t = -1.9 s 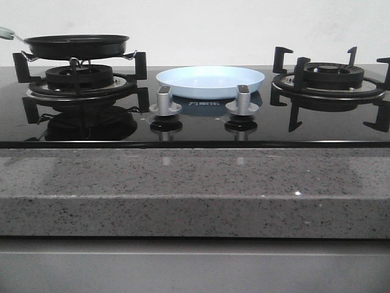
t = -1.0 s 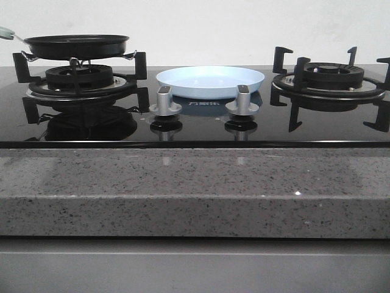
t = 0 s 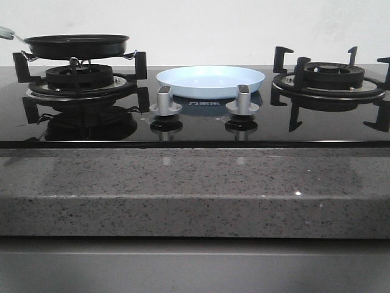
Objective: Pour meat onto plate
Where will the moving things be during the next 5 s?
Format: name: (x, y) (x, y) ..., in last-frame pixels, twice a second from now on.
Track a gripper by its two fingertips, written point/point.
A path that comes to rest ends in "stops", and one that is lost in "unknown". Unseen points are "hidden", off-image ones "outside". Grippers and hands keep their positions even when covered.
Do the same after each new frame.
light blue plate: (210, 82) (210, 82) (210, 82) (210, 82) (210, 82) (210, 82) (210, 82) (210, 82) (210, 82) (209, 86) (202, 86)
robot's right gripper: outside outside outside outside outside outside (258, 30)/(282, 32) (244, 67)/(265, 68) (245, 79)/(259, 79) (248, 80)/(253, 80) (241, 72)/(242, 73)

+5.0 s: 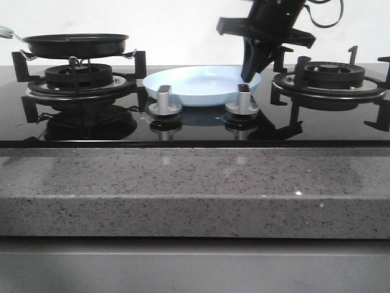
light blue plate: (202, 86) (210, 82) (217, 77) (216, 81) (211, 87) stops
robot's right gripper: (241, 73)/(243, 73) (242, 21)/(244, 22) (276, 27)/(278, 28) (272, 63)/(274, 63) (268, 70)/(270, 70) stops

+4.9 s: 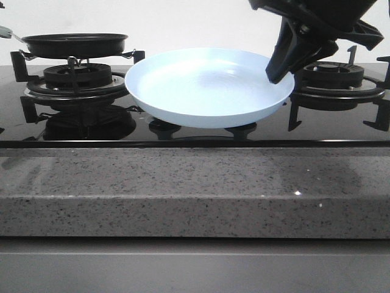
black frying pan: (75, 46) (75, 46) (75, 46) hidden hidden hidden (172, 16) (176, 14) (180, 12) (162, 9) (131, 5)
brown meat slices: hidden hidden hidden hidden hidden hidden (175, 22) (185, 51) (194, 79) (197, 91) (197, 93)

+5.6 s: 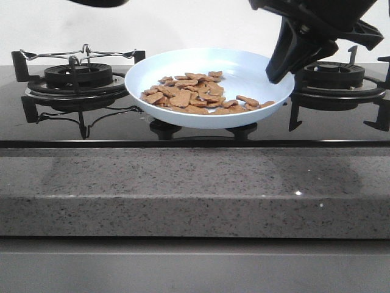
light blue plate: (210, 88) (210, 88) (210, 88) (210, 88) (210, 88) (210, 88) (210, 88) (210, 88) (208, 69) (206, 51) (201, 56)
black frying pan: (96, 1) (86, 21) (78, 38) (79, 41) (79, 45) stops
brown meat slices: (197, 95) (197, 95) (197, 95) (197, 95) (197, 95) (197, 95) (197, 95) (197, 95) (196, 76) (195, 56) (192, 61)
robot's right gripper: (267, 69)/(269, 70) (267, 69)/(269, 70) (267, 69)/(269, 70) (267, 69)/(269, 70) (267, 69)/(269, 70) (267, 69)/(269, 70) (267, 69)/(269, 70) (267, 69)/(269, 70) (267, 69)/(269, 70) (254, 22)/(256, 23) (244, 41)/(246, 41)

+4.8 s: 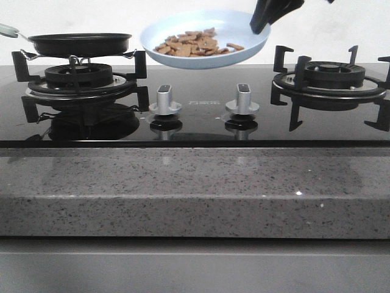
light blue plate: (205, 39) (200, 73) (202, 85) stops
brown meat slices: (194, 45) (192, 77) (193, 85) stops
robot's right gripper: (251, 23)/(253, 24) (243, 60)/(244, 61) (238, 56)/(258, 60) outside outside outside outside outside outside stops

